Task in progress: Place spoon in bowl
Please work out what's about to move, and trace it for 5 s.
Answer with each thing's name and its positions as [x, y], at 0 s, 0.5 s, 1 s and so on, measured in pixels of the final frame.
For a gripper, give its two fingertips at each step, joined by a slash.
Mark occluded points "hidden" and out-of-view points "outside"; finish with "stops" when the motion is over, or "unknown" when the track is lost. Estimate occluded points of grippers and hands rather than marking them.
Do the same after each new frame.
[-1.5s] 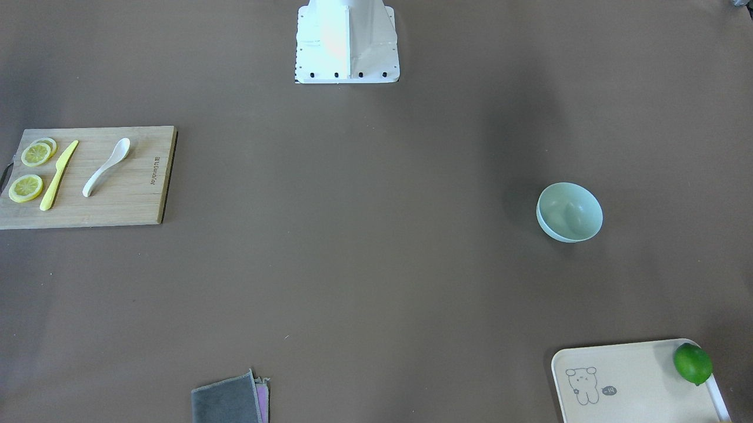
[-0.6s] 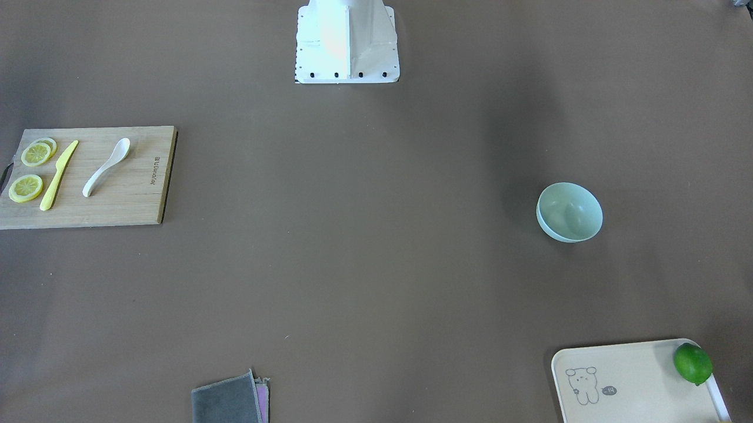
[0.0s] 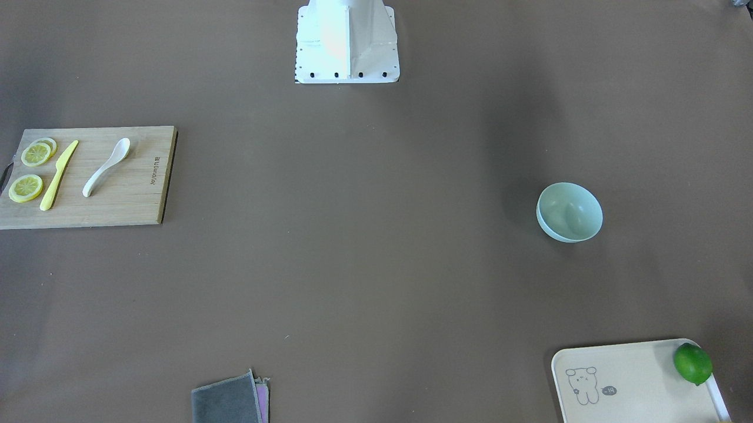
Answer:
pale green bowl: [569, 213] [569, 213] [569, 213] [569, 213] [569, 213] [569, 213] [569, 213] [553, 211] [522, 208] [491, 204] [418, 189]
robot's left gripper: outside outside outside outside [741, 162]/[698, 154] [663, 197]/[622, 187] [626, 219]/[588, 209] [615, 228]/[584, 219] [590, 223]/[589, 223] [520, 208]/[518, 208] [416, 184]/[414, 184]
robot's right gripper: outside outside outside outside outside outside outside outside outside outside [76, 157]/[31, 155]

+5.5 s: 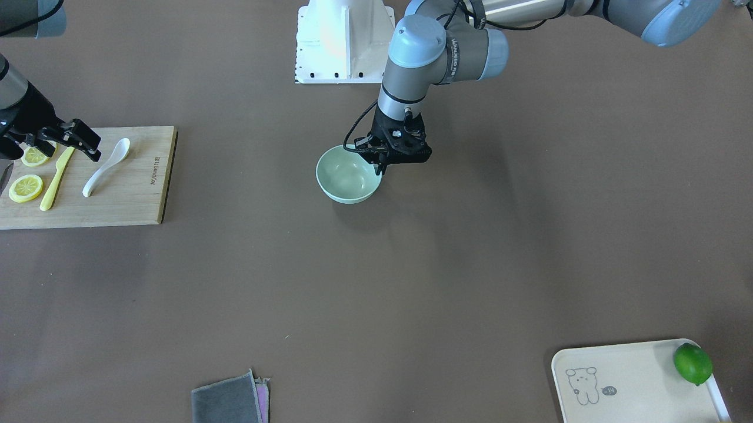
white spoon: [108, 165] [108, 165] [108, 165] [110, 164] [112, 163] [115, 161] [160, 166] [228, 173] [296, 180] [327, 184] [331, 184]
robot's left gripper: [380, 174]/[379, 174] [373, 171]/[372, 171] [378, 171]/[364, 171] [394, 169]/[356, 170] [395, 169]/[355, 170] [395, 167]/[355, 168] [439, 162]/[398, 160] [530, 173]/[486, 166] [593, 182]/[548, 170] stops
robot's right gripper: [97, 158]/[54, 154] [98, 172]/[62, 165] [107, 175]/[74, 166] [123, 175]/[93, 166] [119, 176]/[99, 171] [115, 174]/[108, 172] [151, 178]/[145, 177] [273, 175]/[266, 175] [327, 188]/[319, 187] [329, 198]/[322, 198] [345, 192]/[310, 190]

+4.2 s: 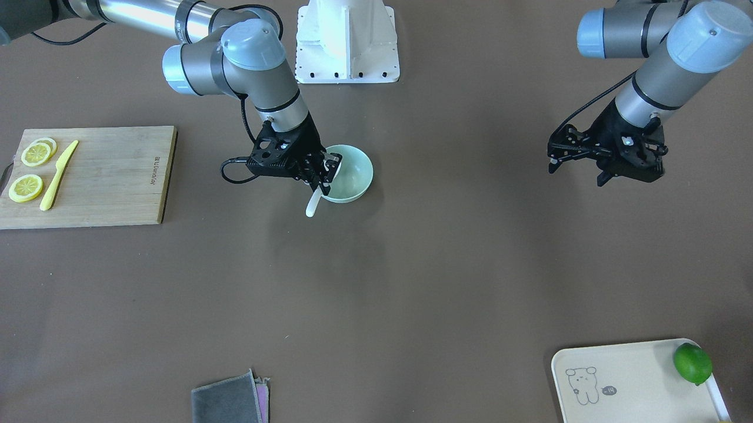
robot's left gripper: [597, 183]/[552, 171] [597, 184]/[552, 172] [607, 184]/[562, 172] [709, 176]/[659, 164] outside outside outside outside outside outside outside
robot's right gripper: [328, 195]/[321, 194] [336, 198]/[317, 196] [334, 192]/[295, 189] [213, 200]/[171, 200] [9, 190]/outside outside outside outside outside outside outside

